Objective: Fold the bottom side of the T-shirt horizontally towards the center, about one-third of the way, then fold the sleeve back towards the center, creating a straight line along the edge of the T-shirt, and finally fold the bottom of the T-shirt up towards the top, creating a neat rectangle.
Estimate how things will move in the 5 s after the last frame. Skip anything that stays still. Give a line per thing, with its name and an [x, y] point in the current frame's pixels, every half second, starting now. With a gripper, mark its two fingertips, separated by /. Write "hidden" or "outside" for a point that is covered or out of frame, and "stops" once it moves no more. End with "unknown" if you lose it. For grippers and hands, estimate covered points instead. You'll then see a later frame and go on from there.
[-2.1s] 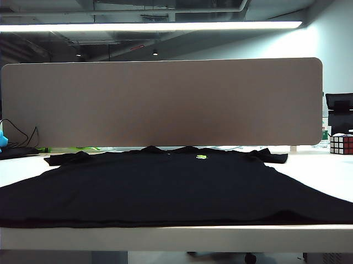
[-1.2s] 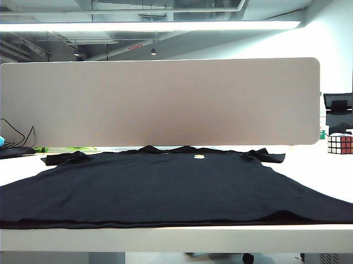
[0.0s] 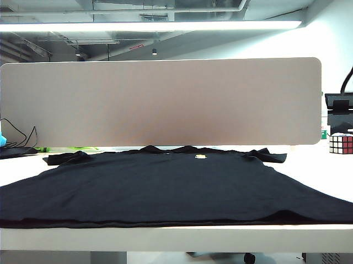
black T-shirt: [174, 188] [174, 188] [174, 188] [174, 188] [174, 188] [173, 188] [167, 177] [157, 142] [149, 157] [153, 165] [153, 165]
robot's left gripper: outside outside outside outside outside outside/[1, 214] outside [18, 76]/[21, 75] [65, 123]/[67, 122] [33, 115]/[49, 112] [19, 159]/[44, 152]
robot's right gripper: outside outside outside outside [348, 199]/outside [326, 207]/[346, 219] outside [298, 62]/[300, 63] [248, 114]/[249, 115] [288, 109]/[310, 116] [294, 144]/[316, 154]

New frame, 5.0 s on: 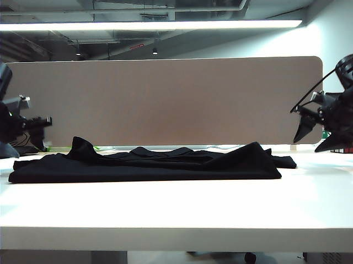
black T-shirt: [153, 165] [153, 165] [153, 165] [153, 165] [154, 162] [159, 155] [165, 159] stops
robot's left gripper: [19, 156]/[44, 150] [11, 163]/[36, 158] [34, 164]/[49, 159] [45, 164]/[58, 159] [57, 141]/[59, 141] [132, 110]/[134, 110] [91, 133]/[112, 132] [34, 160]/[62, 151] [47, 154]/[73, 143] [53, 163]/[79, 151] [69, 164]/[85, 157]
robot's right gripper: [295, 141]/[316, 150] [288, 150]/[309, 159] [283, 155]/[299, 162] [281, 157]/[290, 162] [287, 141]/[288, 142] [218, 111]/[219, 112] [212, 118]/[236, 129] [251, 131]/[279, 147] [250, 153]/[279, 174] [247, 158]/[275, 180] [245, 165]/[263, 179]

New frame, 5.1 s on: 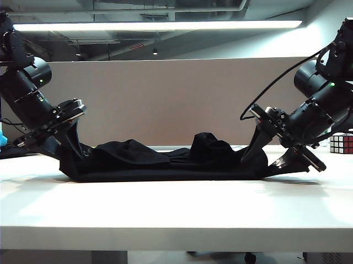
black T-shirt: [165, 162] [164, 161] [159, 152] [157, 130] [162, 117] [169, 134] [177, 149] [181, 164] stops
robot's left gripper: [71, 163]/[82, 158] [74, 164]/[76, 163] [47, 144]/[49, 143] outside [15, 70]/[17, 68] [64, 96]/[66, 95] [74, 105]/[92, 99] [74, 74]/[75, 73] [55, 32]/[57, 31] [4, 19]/[6, 18] outside
robot's right gripper: [243, 165]/[262, 179] [254, 176]/[256, 178] [265, 131]/[267, 132] [302, 74]/[304, 76] [288, 47]/[290, 49] [253, 88]/[255, 88] [270, 95]/[291, 108] [300, 56]/[309, 66] [320, 5]/[321, 6] outside outside

